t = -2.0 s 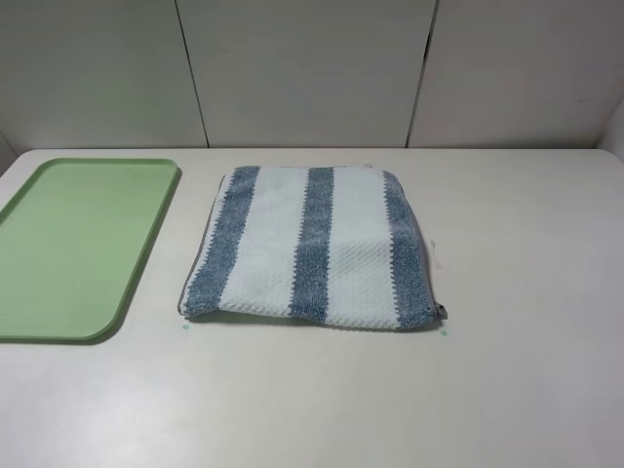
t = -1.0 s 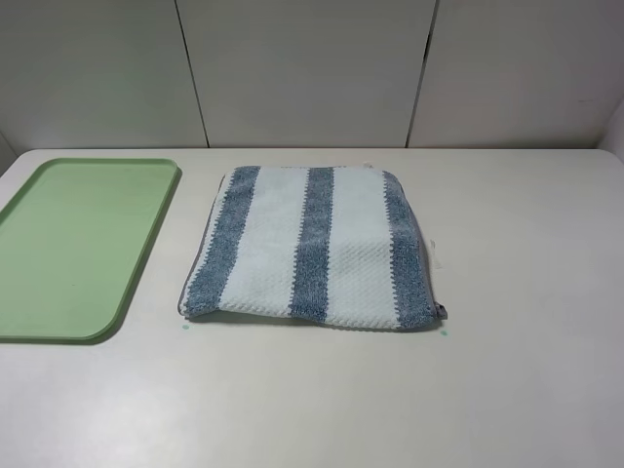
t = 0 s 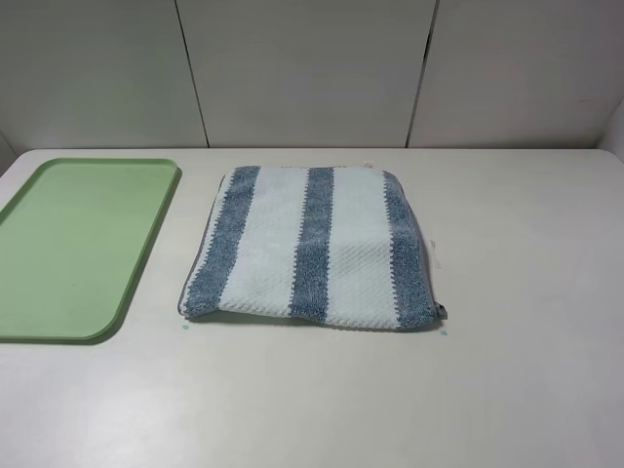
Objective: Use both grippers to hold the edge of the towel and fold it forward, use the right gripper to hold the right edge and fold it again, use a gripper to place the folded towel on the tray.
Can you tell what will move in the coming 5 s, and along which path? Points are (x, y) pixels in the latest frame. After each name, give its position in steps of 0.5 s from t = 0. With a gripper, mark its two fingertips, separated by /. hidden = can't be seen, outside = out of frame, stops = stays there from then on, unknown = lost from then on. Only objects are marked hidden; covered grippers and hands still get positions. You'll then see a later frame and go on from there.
left gripper: outside outside outside outside (109, 207)/(83, 356) (145, 207)/(120, 346) (200, 226)/(174, 343) (229, 238)/(198, 342) (227, 233)/(202, 328) (218, 240)/(201, 321) (211, 263)/(204, 312)
right gripper: outside outside outside outside (493, 274)/(533, 188) (489, 282)/(524, 198) (488, 287)/(519, 204) (487, 285)/(519, 202) (484, 280)/(517, 197) (483, 277)/(517, 194) (486, 284)/(518, 200)

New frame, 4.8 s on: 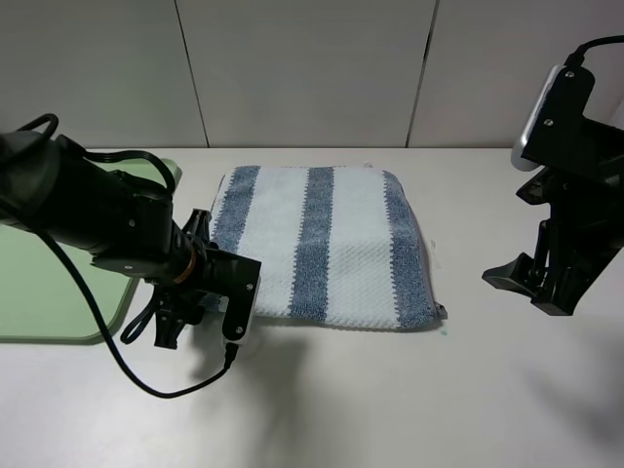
left gripper: (211, 255)/(202, 314) (212, 279)/(208, 308) (214, 295)/(212, 303) (214, 295)/(212, 303) (214, 295)/(212, 303) (214, 295)/(212, 303) (214, 295)/(212, 303) (214, 295)/(212, 303) (214, 295)/(212, 303) (214, 295)/(212, 303) (207, 294)/(205, 302)
right gripper: (483, 277)/(517, 194) (492, 298)/(520, 214) (490, 305)/(516, 222) (461, 326)/(482, 258) (446, 334)/(463, 273) (436, 330)/(452, 277) (432, 321)/(446, 281) (432, 315)/(441, 295) (435, 310)/(438, 303) (436, 307)/(438, 302) (440, 311)/(442, 306)

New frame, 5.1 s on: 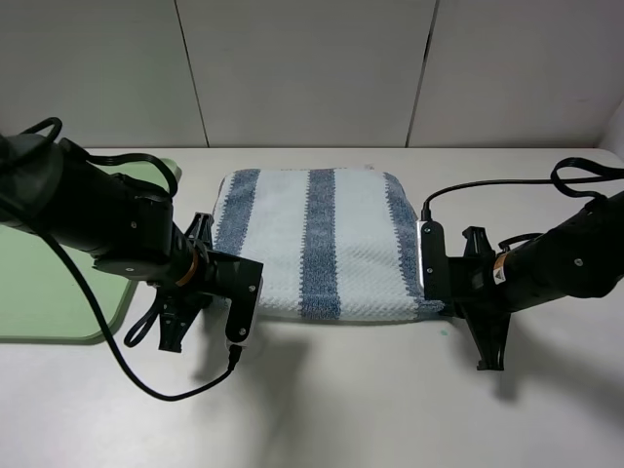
blue and white striped towel: (318, 249) (321, 246) (322, 258) (318, 271) (315, 274) (323, 282) (330, 281) (335, 277) (331, 275) (324, 263) (316, 264)
left gripper: (206, 293)/(204, 301) (208, 278)/(206, 286) (203, 270)/(202, 278) (192, 264)/(191, 272) (179, 271)/(178, 280) (184, 295)/(182, 303) (185, 292)/(184, 301) (193, 262)/(192, 271) (185, 249)/(185, 257) (180, 218)/(181, 227) (178, 206)/(179, 214)
right gripper: (441, 312)/(443, 306) (456, 304)/(457, 298) (446, 317)/(447, 310) (433, 337)/(434, 329) (450, 327)/(453, 317) (477, 319)/(481, 307) (492, 299)/(500, 286) (500, 277)/(510, 264) (483, 257)/(491, 245) (472, 226)/(479, 215) (453, 224)/(460, 214)

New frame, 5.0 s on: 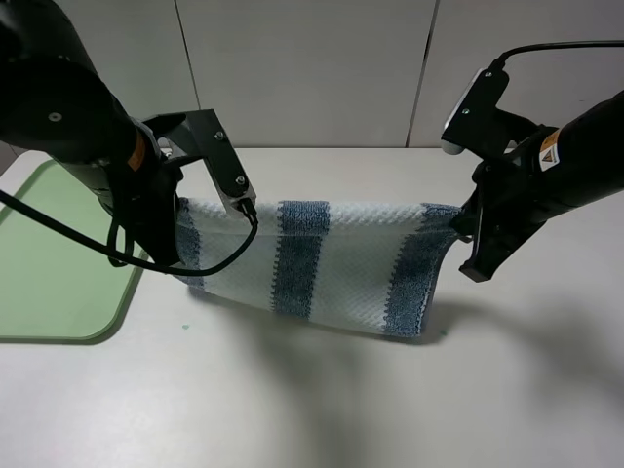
blue and white striped towel: (316, 264) (312, 269) (322, 255) (324, 255) (325, 254) (324, 257) (322, 263) stops
left gripper: (177, 205)/(178, 214) (206, 197)/(207, 205) (211, 198)/(212, 206) (216, 199)/(217, 207) (219, 201)/(220, 208) (216, 197)/(224, 213) (210, 190)/(231, 222) (206, 185)/(237, 229) (205, 184)/(240, 230) stops
right gripper: (451, 224)/(458, 214) (444, 220)/(451, 210) (460, 205)/(467, 196) (459, 201)/(465, 192) (458, 200)/(465, 191) (451, 200)/(469, 181) (436, 201)/(476, 160) (427, 201)/(481, 147) (425, 199)/(482, 148) stops

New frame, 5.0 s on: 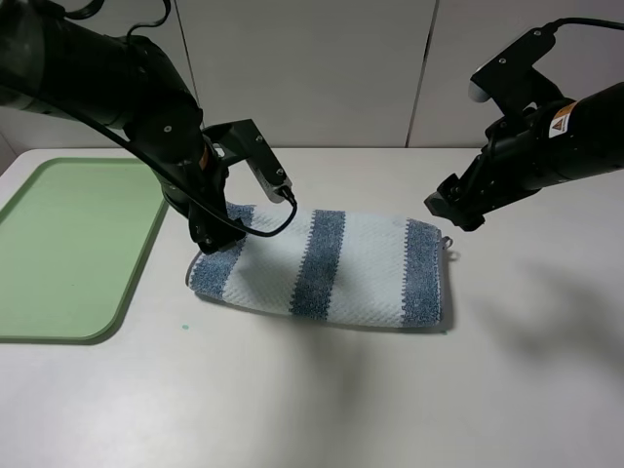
left gripper: (206, 182)/(245, 229) (189, 177)/(230, 224) (131, 117)/(196, 181) (62, 107)/(145, 165) (18, 106)/(111, 157) stops
right gripper: (425, 203)/(484, 153) (425, 203)/(484, 153) (425, 203)/(484, 153) (425, 203)/(484, 153) (424, 201)/(485, 156) (423, 201)/(494, 171) (418, 215)/(499, 207) (407, 239)/(484, 240) (400, 258)/(472, 263) (392, 277)/(460, 286) (402, 281)/(445, 287)

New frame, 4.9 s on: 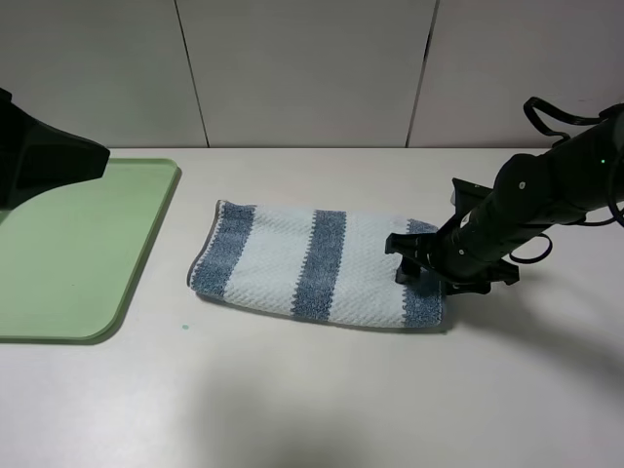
blue and white striped towel: (322, 266) (329, 267) (337, 267) (364, 268) (415, 270) (429, 271) (421, 271) (411, 270) (403, 270) (391, 266) (382, 266)
right gripper: (398, 281)/(449, 289) (414, 283)/(431, 283) (426, 276)/(437, 276) (456, 269)/(465, 268) (507, 262)/(517, 260) (516, 256)/(526, 253) (492, 239)/(502, 235) (457, 229)/(467, 225) (429, 228)/(438, 224) (389, 225)/(398, 222) (358, 232)/(367, 229)

